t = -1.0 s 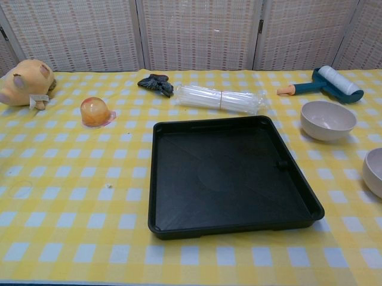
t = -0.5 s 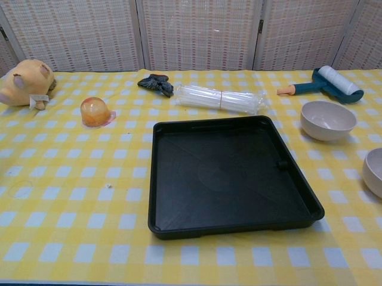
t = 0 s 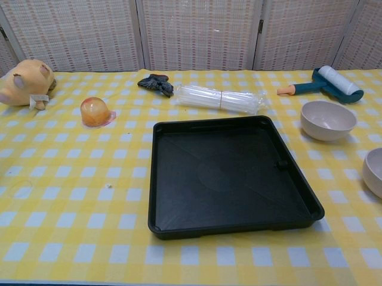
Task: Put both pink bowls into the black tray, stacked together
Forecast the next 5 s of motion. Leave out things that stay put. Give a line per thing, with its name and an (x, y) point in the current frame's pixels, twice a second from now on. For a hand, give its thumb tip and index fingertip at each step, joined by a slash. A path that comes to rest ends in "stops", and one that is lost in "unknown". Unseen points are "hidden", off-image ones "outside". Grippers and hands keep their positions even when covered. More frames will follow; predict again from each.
pink bowl: (381, 174) (381, 174) (381, 174) (381, 174) (366, 147) (288, 142) (235, 155) (232, 158) stops
five-fingered robot hand: outside outside outside outside outside (313, 162)/(311, 156) (264, 170)/(257, 158) (292, 154)/(266, 116) (337, 136)/(312, 105) (354, 134)/(338, 118) (342, 138)/(336, 129)

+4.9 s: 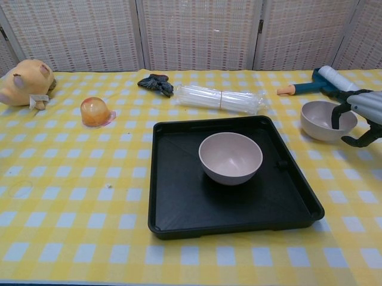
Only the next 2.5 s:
pink bowl: (328, 120) (325, 119) (297, 107) (250, 117) (234, 139) (232, 152)
five-fingered robot hand: (343, 138)/(336, 129) (338, 135)/(336, 127) (314, 126)/(312, 119) (269, 138)/(266, 130) (254, 160)/(252, 153) (263, 158)/(239, 131)

